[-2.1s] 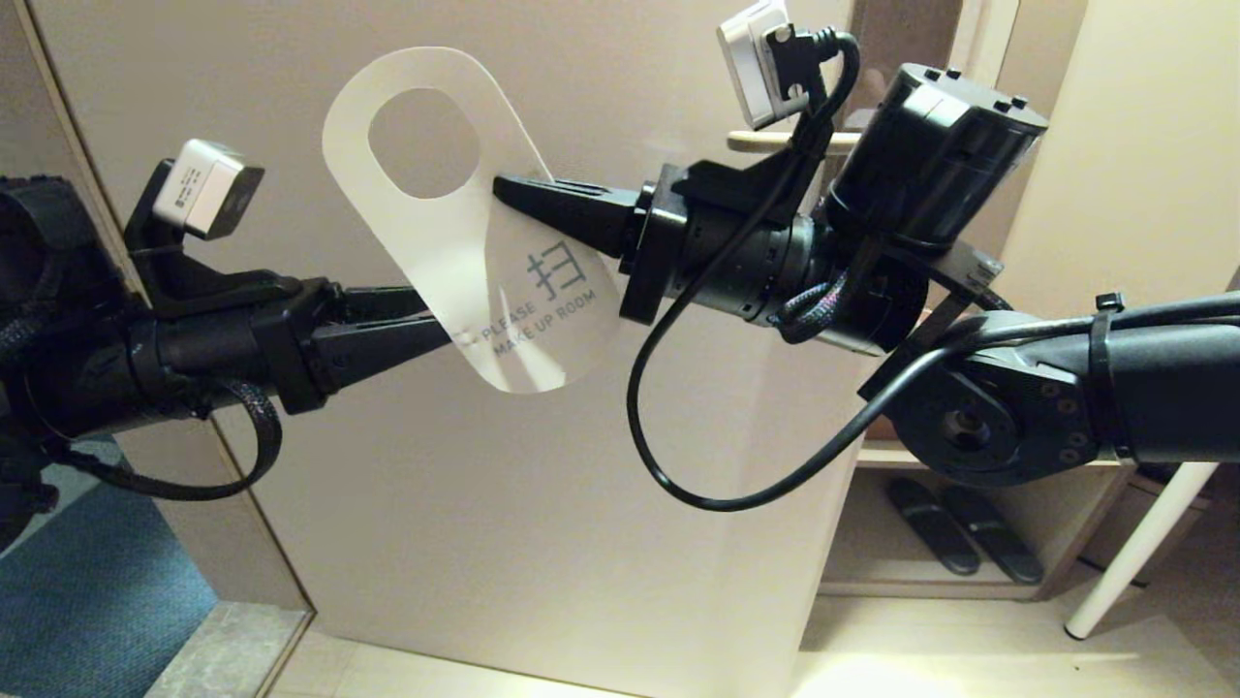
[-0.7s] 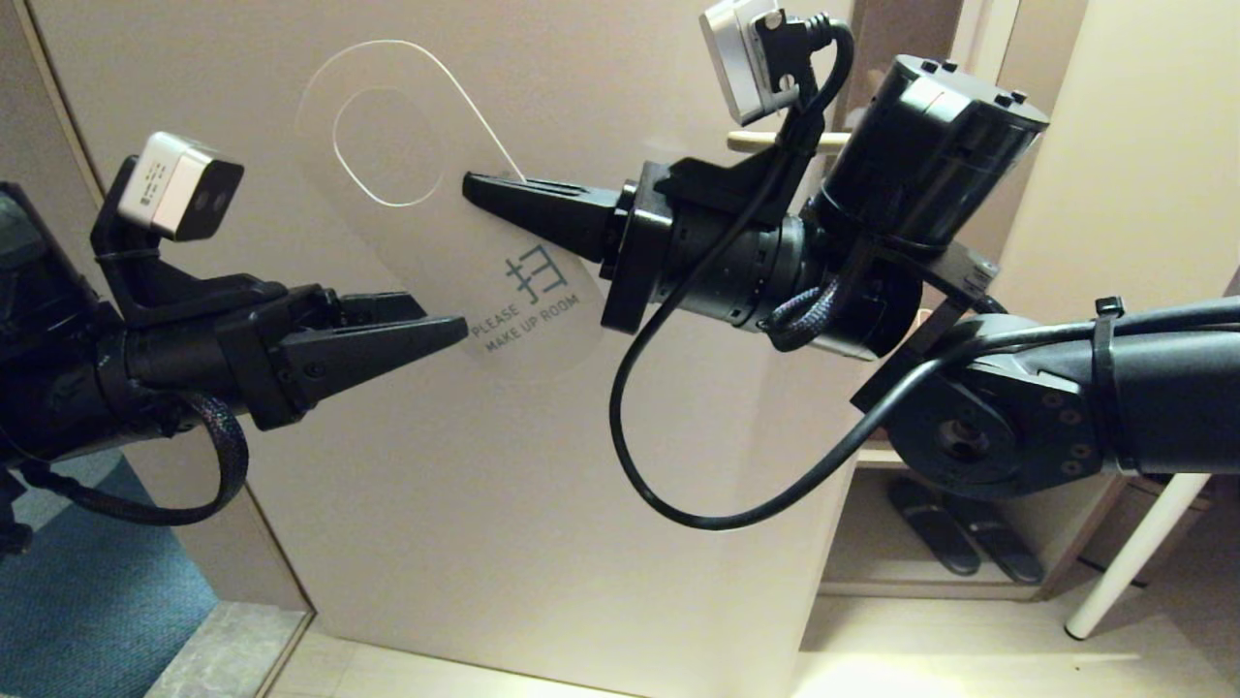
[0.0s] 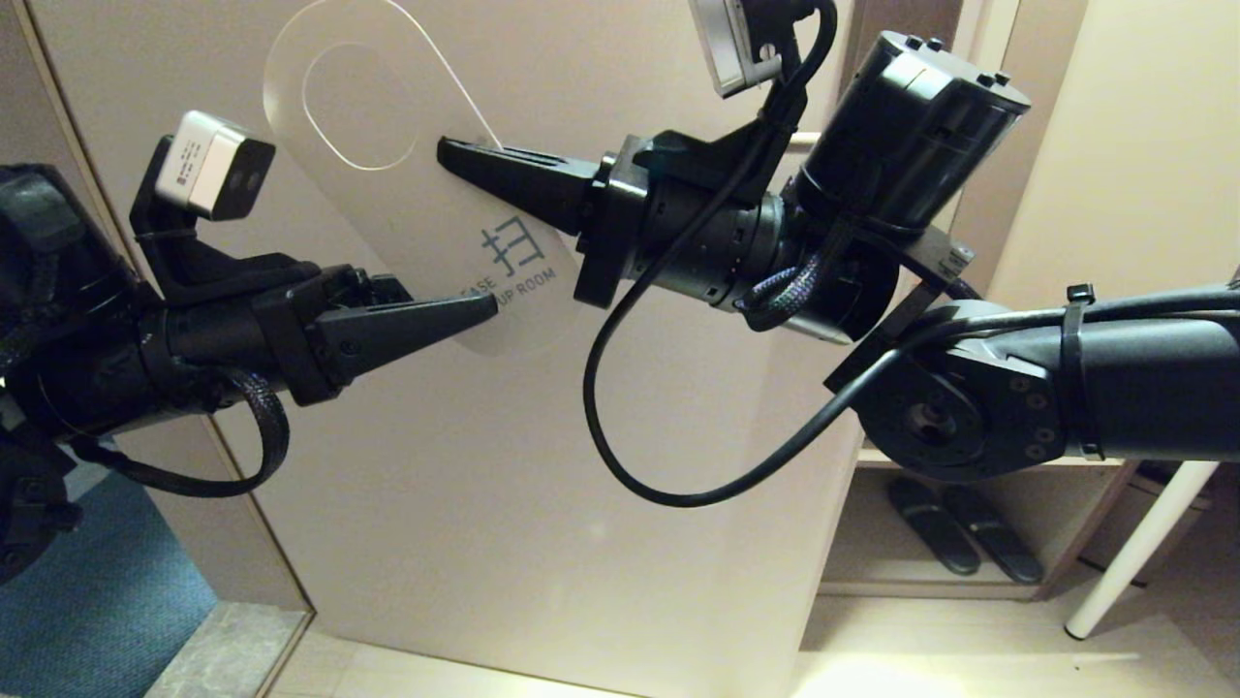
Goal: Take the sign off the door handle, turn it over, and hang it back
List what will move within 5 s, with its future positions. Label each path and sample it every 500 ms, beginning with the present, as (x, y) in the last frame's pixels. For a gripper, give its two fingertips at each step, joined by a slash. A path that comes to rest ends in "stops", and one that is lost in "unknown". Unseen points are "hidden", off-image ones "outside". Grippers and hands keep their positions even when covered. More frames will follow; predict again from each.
robot's left gripper: (497, 288)/(503, 317) (490, 278)/(501, 296) (489, 277)/(501, 294) (490, 263)/(503, 272) (491, 269)/(503, 278) (497, 283)/(508, 294) (496, 277)/(507, 287) (494, 275)/(504, 285) stops
robot's right gripper: (458, 127)/(460, 126) (460, 132)/(462, 131) (475, 77)/(476, 77) (451, 106)/(453, 106) (443, 114)/(445, 114) (445, 114)/(447, 114) (444, 122)/(447, 122) (444, 132)/(446, 131) stops

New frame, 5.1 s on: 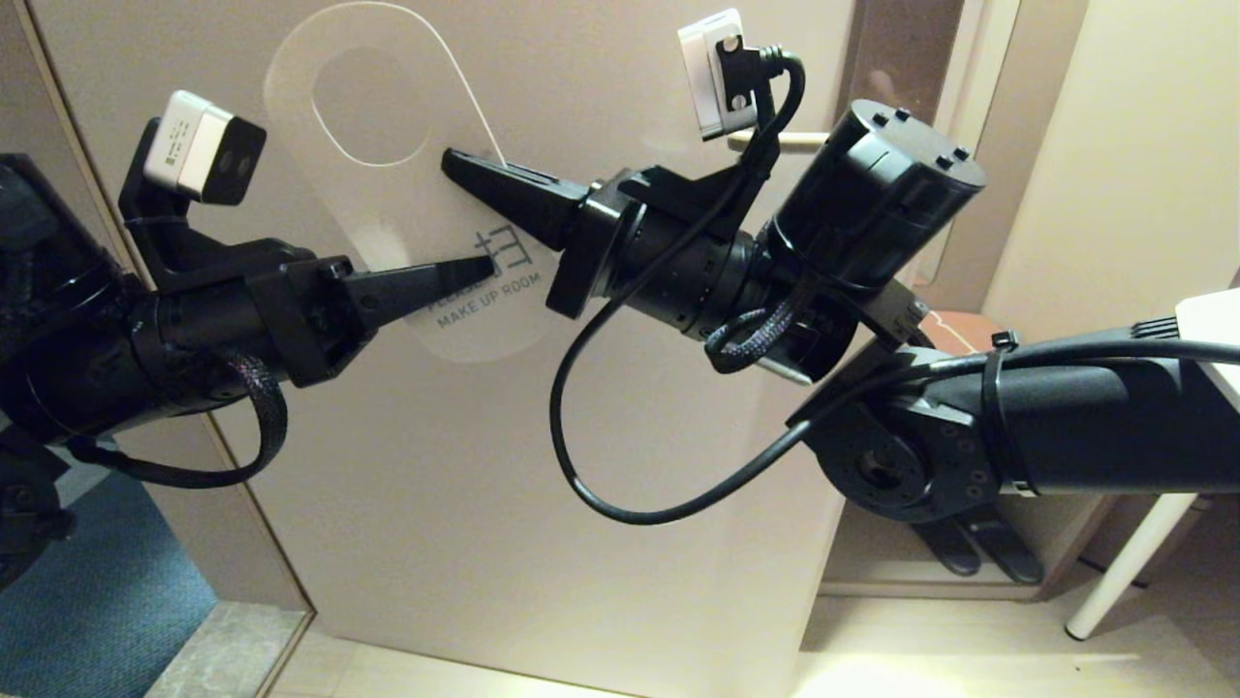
door hanger sign: (415, 182) (402, 190) (386, 196) (326, 205) (263, 220) (203, 272) (143, 308) (93, 323) (52, 358) (12, 358) (19, 244)
robot's left gripper: (498, 279)/(498, 279) (496, 283)/(496, 283) (479, 292)/(479, 292) (442, 315)/(441, 315) (405, 333)/(405, 335) (360, 401)/(359, 403) (310, 434)/(308, 438) (276, 454)/(273, 457) (235, 473)/(231, 477) (184, 470)/(181, 475) (183, 358)/(181, 359)
robot's right gripper: (442, 143)/(449, 142) (412, 140)/(478, 131) (452, 72)/(534, 76) outside outside (952, 148)/(954, 148) (1120, 337)/(1122, 336) (1178, 502)/(1180, 501) (1204, 640)/(1206, 639) outside outside

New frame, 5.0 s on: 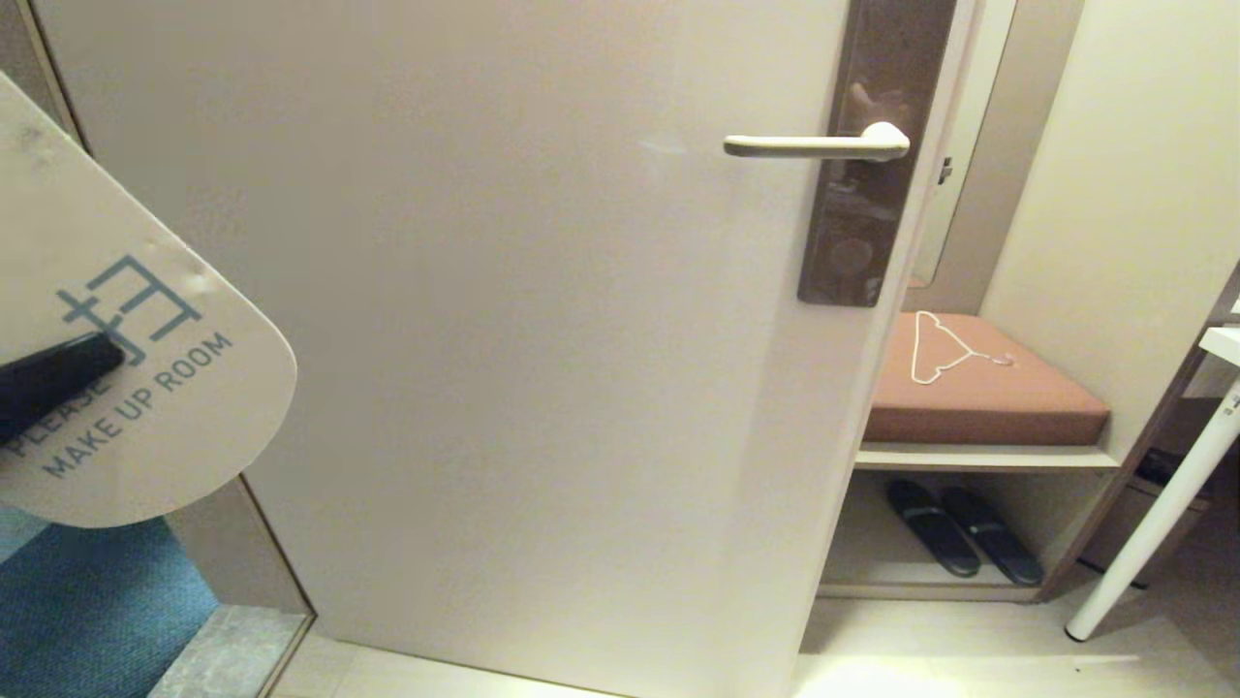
door hanger sign: (19, 244) (143, 209) (284, 174) (372, 172) (403, 176) (407, 176) (411, 176) (449, 179) (510, 183) (571, 187) (613, 178)
robot's left gripper: (183, 358)/(181, 359) (284, 336)/(283, 337) (400, 275)/(400, 275) (477, 278)/(477, 279) (481, 269)/(481, 269) (485, 274)/(485, 274) (489, 279)/(489, 279) (504, 253)/(504, 253) (584, 251)/(585, 252) (618, 245)/(619, 245) (643, 259)/(645, 260)

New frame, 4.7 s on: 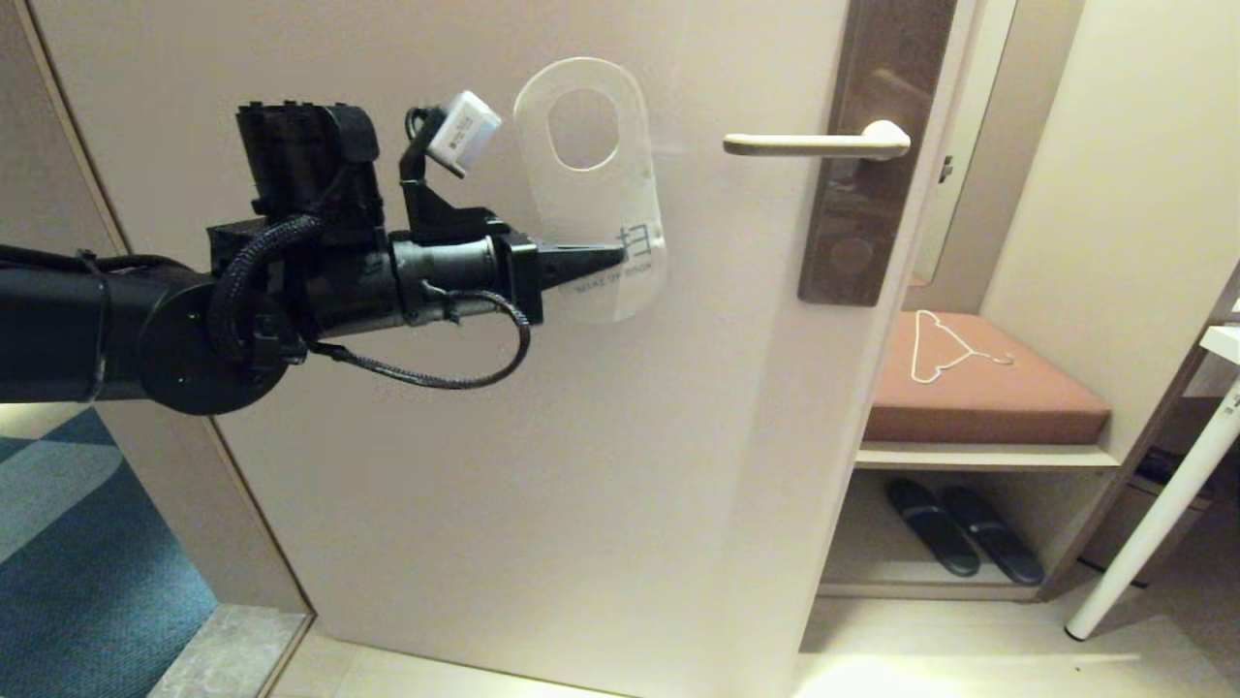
door hanger sign: (591, 188) (624, 174) (653, 174) (678, 179) (689, 188) (702, 191) (720, 196) (745, 196) (755, 200) (776, 202) (797, 211)
robot's left gripper: (627, 261)/(628, 261) (649, 248)/(651, 249) (666, 250)/(669, 251) (681, 235)/(684, 236) (697, 252)/(700, 253) (714, 249)/(716, 250) (732, 254)/(735, 255) (745, 254)/(747, 255) (768, 254)/(771, 255) (786, 251)/(788, 252) (789, 247)/(811, 257)

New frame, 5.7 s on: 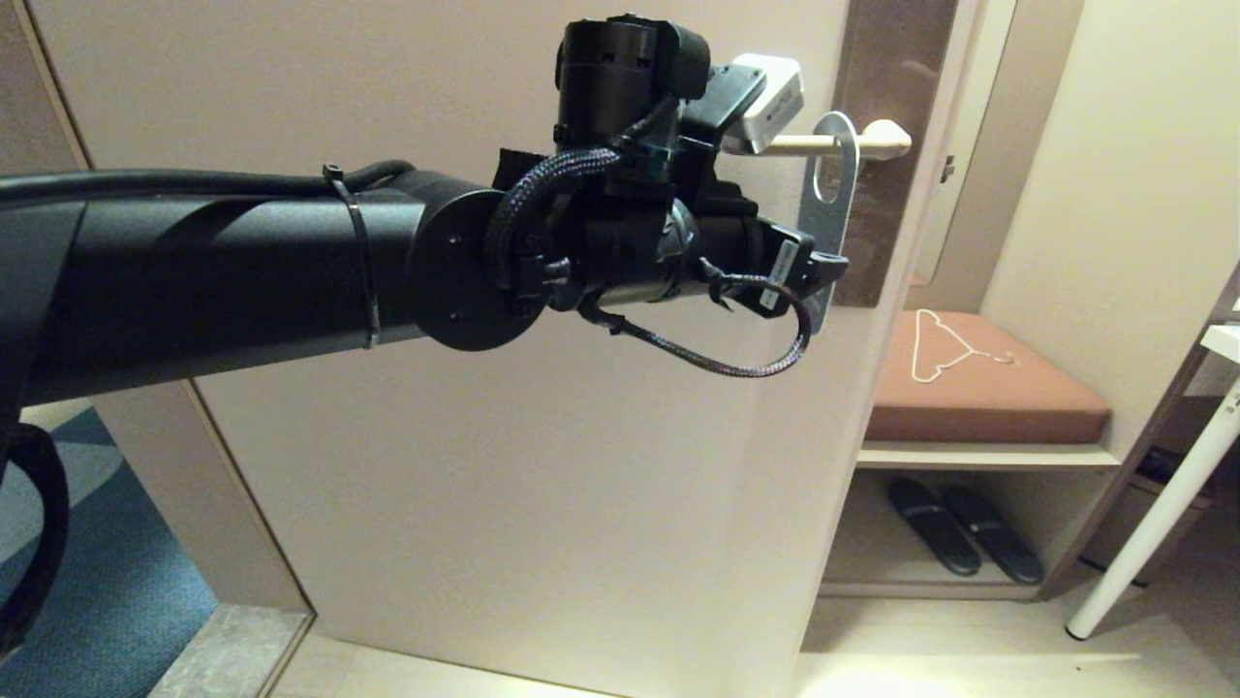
robot's left gripper: (759, 231)/(842, 266) (717, 204)/(813, 239) (674, 202)/(729, 220) (639, 228)/(641, 229) (480, 263)/(482, 264) (312, 298)/(314, 298) (225, 383)/(228, 383) (148, 510)/(150, 510) (94, 675)/(97, 675) outside outside

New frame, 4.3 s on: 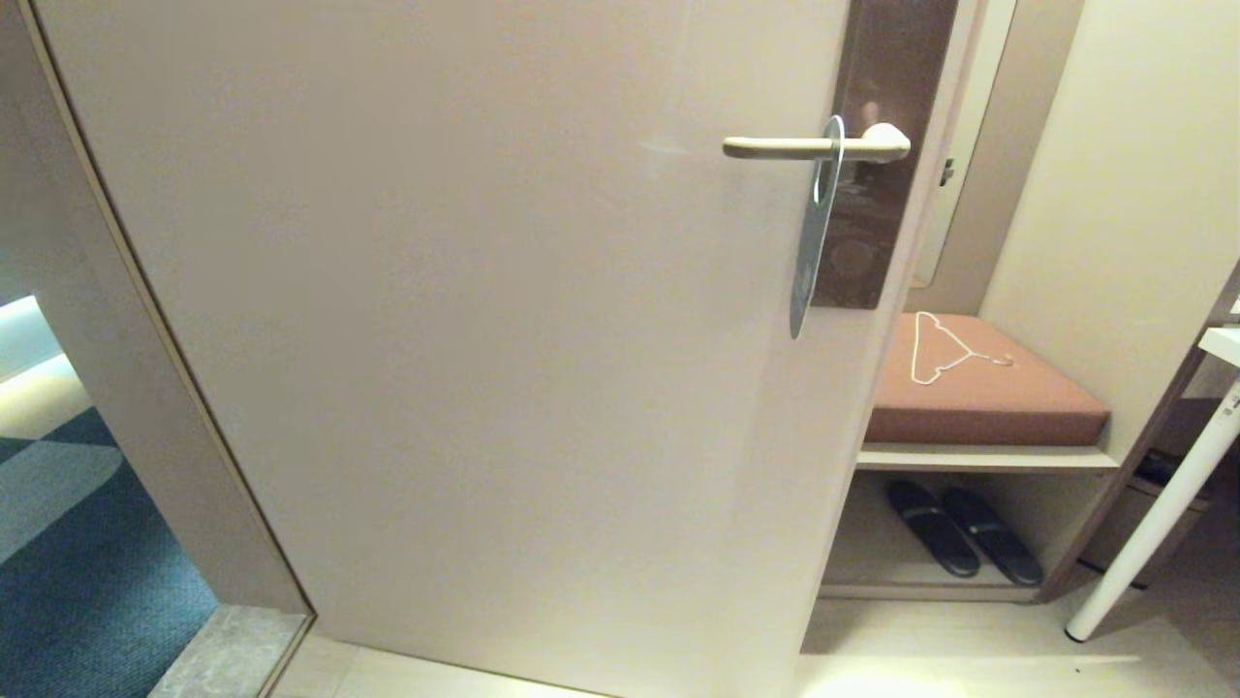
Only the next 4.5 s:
robot's right gripper: outside outside outside outside outside outside (932, 219)/(933, 218) (813, 222)/(815, 221) (778, 216)/(779, 215) (820, 218)/(822, 217)

